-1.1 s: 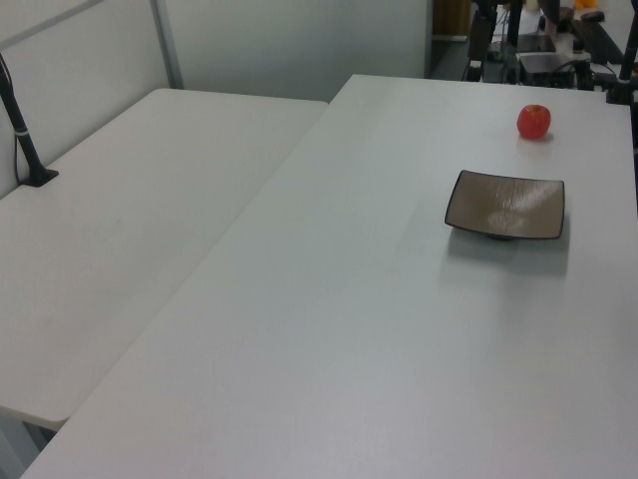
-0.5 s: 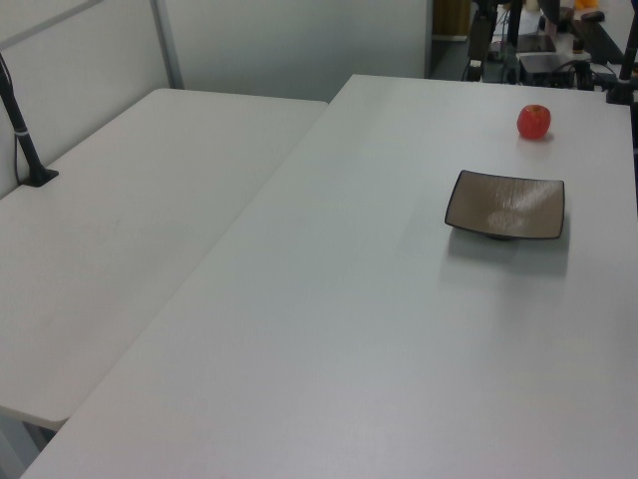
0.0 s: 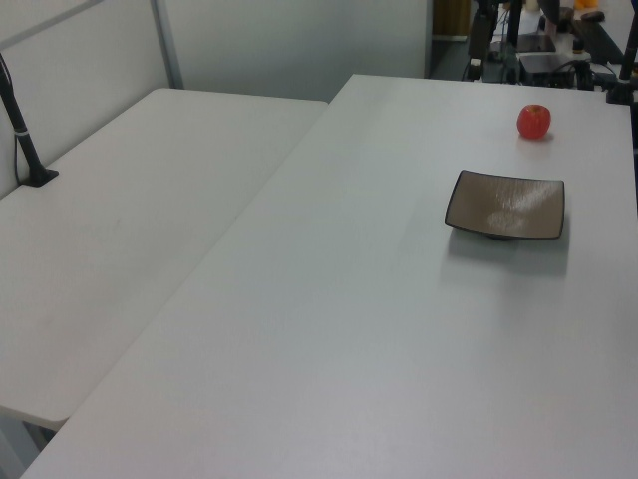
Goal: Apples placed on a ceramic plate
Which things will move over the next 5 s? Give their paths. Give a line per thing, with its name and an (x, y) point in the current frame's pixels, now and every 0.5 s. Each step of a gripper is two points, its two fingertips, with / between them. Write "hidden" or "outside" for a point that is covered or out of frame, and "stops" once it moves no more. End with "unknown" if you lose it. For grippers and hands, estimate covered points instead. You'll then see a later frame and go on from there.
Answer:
red apple: (533, 122) (533, 122) (533, 122) (533, 122) (533, 122) (533, 122) (533, 122) (533, 122) (533, 117) (531, 90) (532, 41)
robot gripper: (475, 78)/(478, 52) (475, 81)/(480, 54) (481, 74)/(484, 48) (512, 46)/(513, 25) (539, 56)/(537, 36) (540, 95)/(538, 73) (543, 120)/(541, 97) (543, 134)/(541, 111) (539, 131)/(538, 113) (538, 105)/(537, 87) (541, 57)/(539, 38)

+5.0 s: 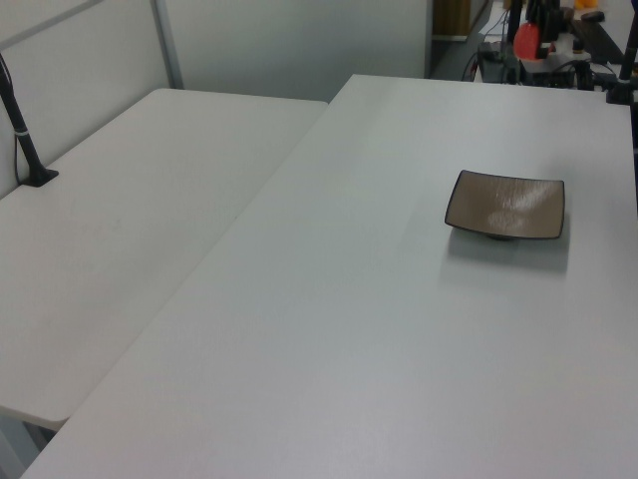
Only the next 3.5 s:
red apple: (532, 41) (528, 57) (512, 121) (504, 182) (500, 201) stops
robot gripper: (541, 57)/(539, 38) (541, 72)/(539, 51) (525, 136)/(523, 112) (515, 200)/(514, 176) (507, 216)/(508, 192) (497, 190)/(499, 158) (484, 115)/(488, 84) (485, 75)/(488, 47)

